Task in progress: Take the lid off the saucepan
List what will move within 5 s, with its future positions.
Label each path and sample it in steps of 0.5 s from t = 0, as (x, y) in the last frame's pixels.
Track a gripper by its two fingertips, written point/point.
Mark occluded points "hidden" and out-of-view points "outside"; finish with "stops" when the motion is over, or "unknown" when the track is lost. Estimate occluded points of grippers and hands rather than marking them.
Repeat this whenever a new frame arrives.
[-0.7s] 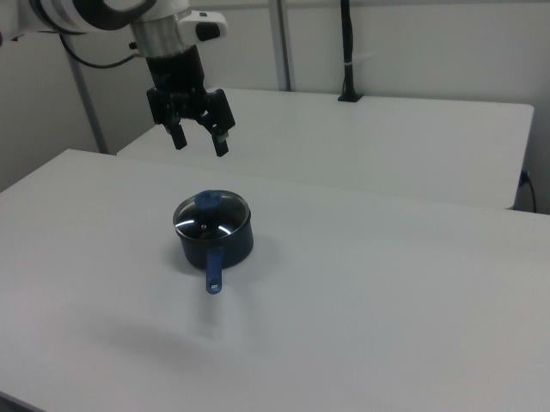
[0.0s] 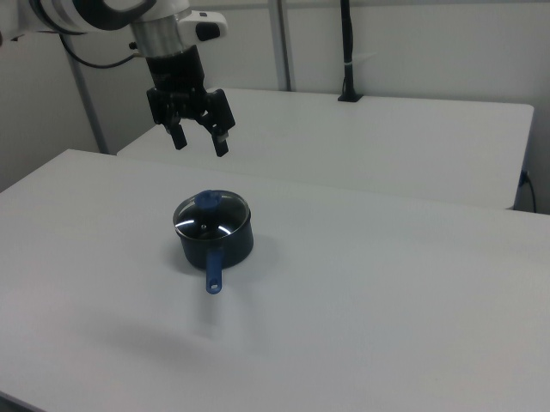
glass lid with blue knob: (211, 214) (212, 214) (212, 215) (212, 215) (212, 213) (211, 210) (252, 246) (292, 283) (286, 307) (282, 324) (282, 324)
gripper: (223, 154)/(185, 148) (233, 170)/(199, 164) (227, 194)/(201, 184) (224, 209)/(201, 197) (220, 212)/(200, 199) (219, 208)/(206, 200) (242, 198)/(225, 191) (304, 280)/(281, 273) (299, 319)/(273, 312) (295, 227)/(259, 215) (202, 173)/(174, 160)

